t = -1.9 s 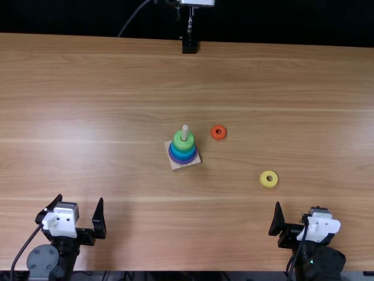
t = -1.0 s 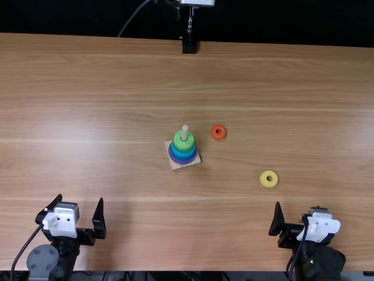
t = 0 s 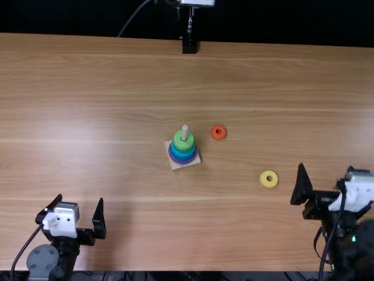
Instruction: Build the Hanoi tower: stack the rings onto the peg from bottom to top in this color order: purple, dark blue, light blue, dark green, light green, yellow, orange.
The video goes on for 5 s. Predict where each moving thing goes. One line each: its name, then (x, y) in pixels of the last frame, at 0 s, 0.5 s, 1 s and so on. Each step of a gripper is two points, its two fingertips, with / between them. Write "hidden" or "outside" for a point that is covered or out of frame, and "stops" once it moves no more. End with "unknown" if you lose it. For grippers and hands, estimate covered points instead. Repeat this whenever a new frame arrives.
robot's right gripper: (300, 163)/(347, 164) (279, 167)/(317, 173) (257, 175)/(291, 181) (252, 178)/(285, 183) (253, 169)/(286, 174) (253, 171)/(286, 176) (252, 173)/(284, 178) (260, 172)/(281, 175) (262, 172)/(279, 175) (255, 167)/(274, 169) (230, 140)/(250, 138)

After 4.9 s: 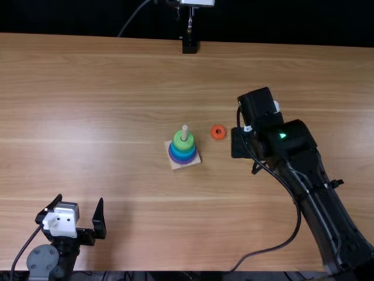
robot's right gripper: (235, 141)/(254, 140) (203, 128)/(223, 125) (181, 118)/(201, 113) (173, 117)/(193, 112) (171, 120)/(191, 115) (176, 133)/(199, 126) (168, 124)/(201, 114) (167, 108)/(204, 99) (193, 102)/(228, 100) (202, 115)/(236, 112) (198, 119)/(230, 118)

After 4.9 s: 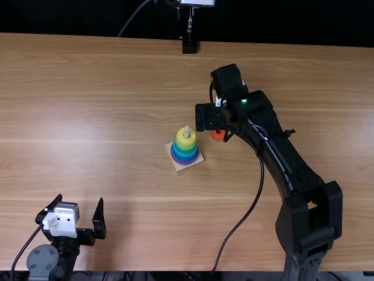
orange ring: (219, 132) (219, 132) (219, 132) (219, 132) (219, 132) (220, 132) (222, 131) (228, 127) (233, 123) hidden hidden
robot's right gripper: (198, 118)/(231, 116) (202, 131)/(233, 130) (202, 133)/(232, 132) (201, 131)/(230, 130) (205, 130)/(228, 129) (212, 130)/(226, 129) (212, 131)/(227, 130) (219, 128)/(234, 126) (219, 121)/(236, 118) (190, 126)/(207, 121) (185, 124)/(202, 119)

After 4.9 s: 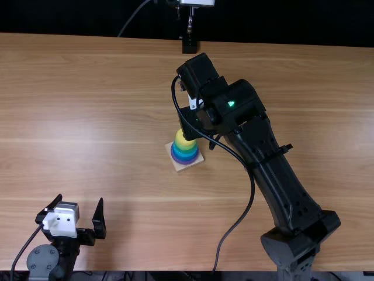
robot's right gripper: (185, 124)/(202, 119) (182, 125)/(200, 119) (180, 126)/(197, 121) (171, 132)/(188, 125) (170, 130)/(187, 124) (173, 128)/(190, 122) (179, 125)/(195, 119) (177, 127)/(198, 120) (170, 124)/(199, 114) (186, 98)/(220, 91) (254, 104)/(295, 106)

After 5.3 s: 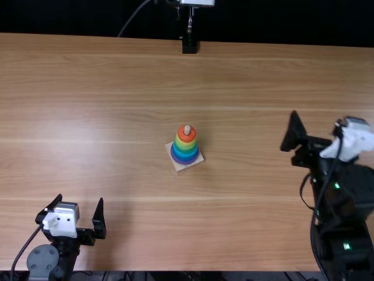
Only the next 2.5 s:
robot's right gripper: (292, 110)/(336, 117) (293, 149)/(339, 149) (282, 176)/(325, 174) (276, 185)/(317, 183) (271, 191)/(311, 189) (270, 195)/(309, 194)

